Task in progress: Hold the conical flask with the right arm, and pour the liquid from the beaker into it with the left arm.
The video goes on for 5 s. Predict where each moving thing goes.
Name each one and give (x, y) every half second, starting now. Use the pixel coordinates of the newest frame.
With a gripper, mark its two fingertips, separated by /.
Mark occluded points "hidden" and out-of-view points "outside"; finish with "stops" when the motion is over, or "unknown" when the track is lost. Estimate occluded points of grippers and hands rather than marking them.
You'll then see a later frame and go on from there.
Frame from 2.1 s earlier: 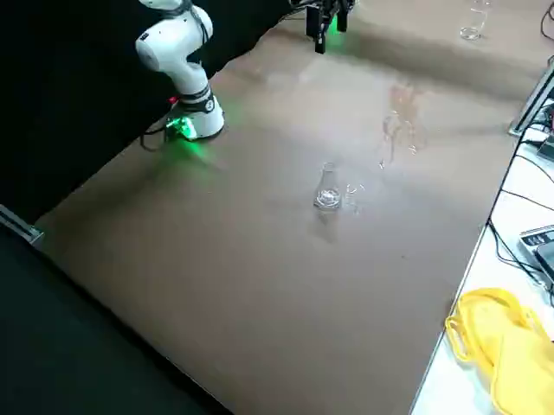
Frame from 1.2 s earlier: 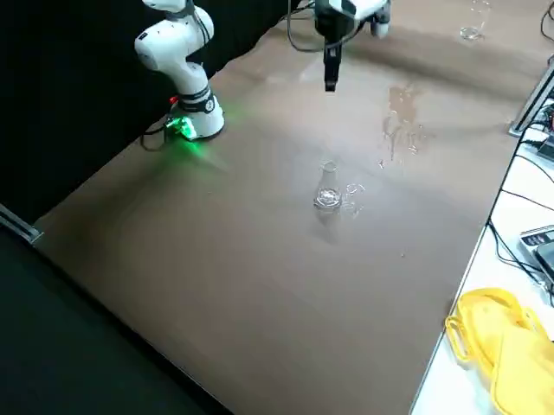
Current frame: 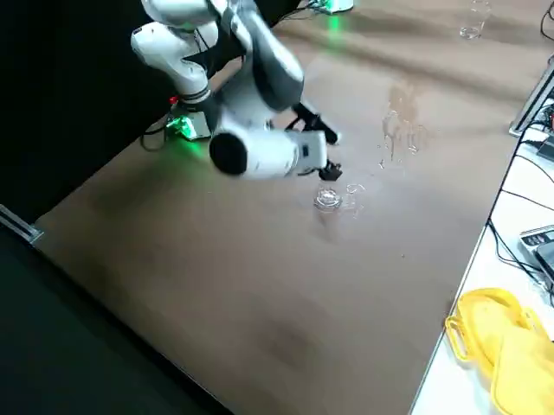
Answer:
clear glass conical flask: (328, 188) (328, 188) (328, 188) (328, 188) (328, 188) (328, 188) (328, 188) (339, 181) (350, 174) (369, 153) (389, 127)
left gripper: (336, 177)/(315, 159) (339, 179)/(315, 161) (341, 179)/(315, 163) (340, 176)/(316, 162) (339, 173)/(316, 162) (338, 172)/(320, 163) (337, 170)/(324, 164) (350, 163)/(337, 157) (363, 157)/(350, 150) (384, 135)/(371, 129) (404, 111)/(391, 105)
right gripper: outside outside outside outside (494, 16)/(465, 7) (490, 16)/(463, 10) (486, 16)/(461, 13) (487, 17)/(463, 15) (489, 18)/(465, 16) stops

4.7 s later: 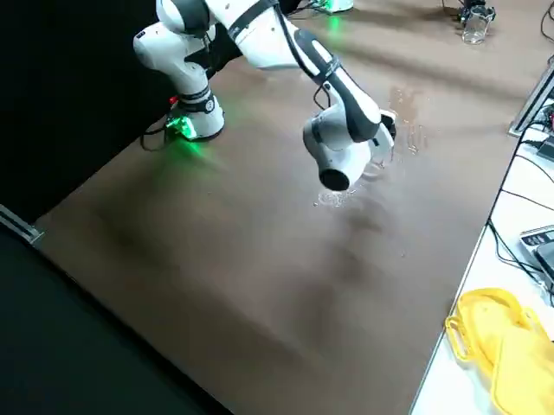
clear glass conical flask: (379, 143) (398, 113) (409, 92) (415, 76) (419, 62) (419, 62) (419, 63) (419, 63) (418, 65) (417, 67) (416, 70)
clear glass beaker: (477, 25) (477, 25) (477, 26) (477, 26) (477, 27) (478, 27) (481, 23) (487, 14) (482, 12) (471, 13) (459, 15)
left gripper: (394, 124)/(381, 118) (413, 100)/(400, 93) (425, 80)/(411, 73) (430, 63)/(416, 57) (434, 47)/(419, 42) (434, 47)/(420, 41) (434, 48)/(420, 42) (434, 48)/(420, 42) (433, 50)/(419, 44) (432, 53)/(418, 47) (430, 55)/(417, 50)
right gripper: (489, 21)/(465, 19) (489, 21)/(465, 20) (489, 23)/(465, 21) (489, 24)/(465, 22) (490, 26)/(464, 23) (491, 27)/(465, 24) (494, 23)/(468, 21) (499, 17)/(473, 14) (494, 16)/(467, 12) (483, 17)/(456, 13) (472, 18)/(446, 13)

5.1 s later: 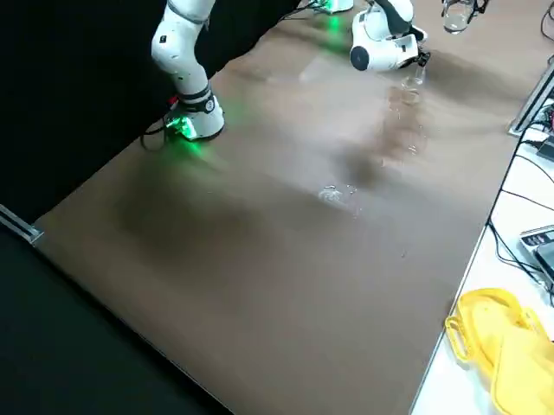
clear glass beaker: (458, 15) (453, 19) (449, 22) (445, 25) (442, 28) (441, 28) (440, 28) (439, 28) (438, 28) stops
right gripper: (471, 18)/(444, 13) (464, 25)/(438, 19) (461, 27)/(435, 19) (457, 30)/(432, 20) (454, 32)/(429, 20) (454, 33)/(429, 19) (453, 33)/(429, 18) (452, 34)/(428, 18) (451, 34)/(428, 17) stops

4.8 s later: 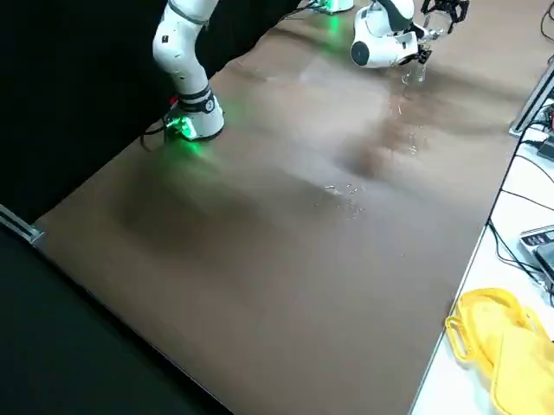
clear glass conical flask: (415, 66) (415, 66) (415, 66) (415, 66) (415, 66) (415, 66) (415, 66) (416, 66) (417, 68) (421, 75) (424, 83)
clear glass beaker: (435, 26) (434, 24) (431, 24) (430, 24) (429, 24) (429, 24) (429, 24) (432, 22) (440, 17) (449, 12) (459, 7)
left gripper: (431, 53)/(417, 47) (431, 53)/(417, 47) (431, 53)/(417, 47) (431, 53)/(417, 47) (431, 53)/(417, 47) (431, 53)/(417, 47) (431, 53)/(417, 47) (431, 53)/(417, 47) (432, 55)/(419, 49) (437, 62)/(424, 56) (441, 70)/(429, 63)
right gripper: (450, 32)/(426, 15) (449, 30)/(424, 13) (447, 30)/(423, 13) (446, 30)/(422, 13) (446, 30)/(421, 12) (445, 30)/(421, 12) (446, 30)/(421, 12) (447, 28)/(424, 10) (453, 24)/(430, 6) (462, 18)/(439, 4) (471, 13)/(448, 2)

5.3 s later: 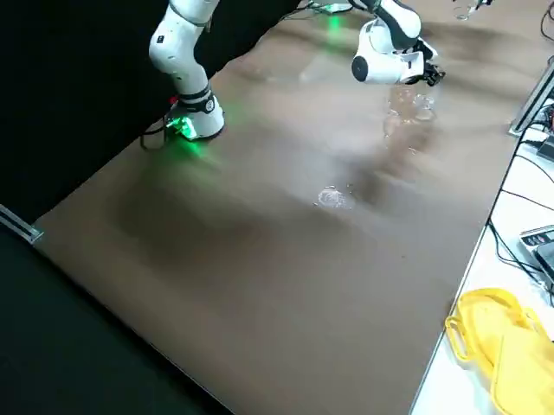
clear glass conical flask: (427, 88) (425, 106) (421, 124) (398, 145) (376, 166) (358, 179) (341, 188) (335, 192) stops
clear glass beaker: (465, 4) (461, 14) (457, 22) (455, 24) stops
left gripper: (444, 75)/(432, 67) (443, 93)/(431, 85) (439, 112)/(427, 103) (414, 132)/(402, 125) (389, 153)/(376, 146) (370, 164)/(357, 158) (352, 172)/(339, 167) (347, 182)/(329, 171) (354, 186)/(334, 170) (364, 186)/(348, 169) (373, 185)/(361, 167)
right gripper: (477, 9)/(454, 0) (473, 17)/(449, 9) (469, 24)/(445, 18) (468, 25)/(443, 19) (467, 26)/(442, 21) (467, 26)/(441, 21) (467, 25)/(441, 19) (474, 16)/(449, 11) outside outside outside

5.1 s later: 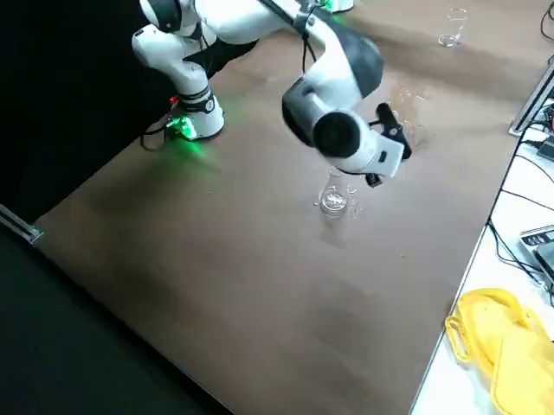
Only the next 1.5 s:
left gripper: (376, 185)/(364, 167) (374, 153)/(368, 137) (373, 121)/(371, 106) (371, 91)/(374, 78)

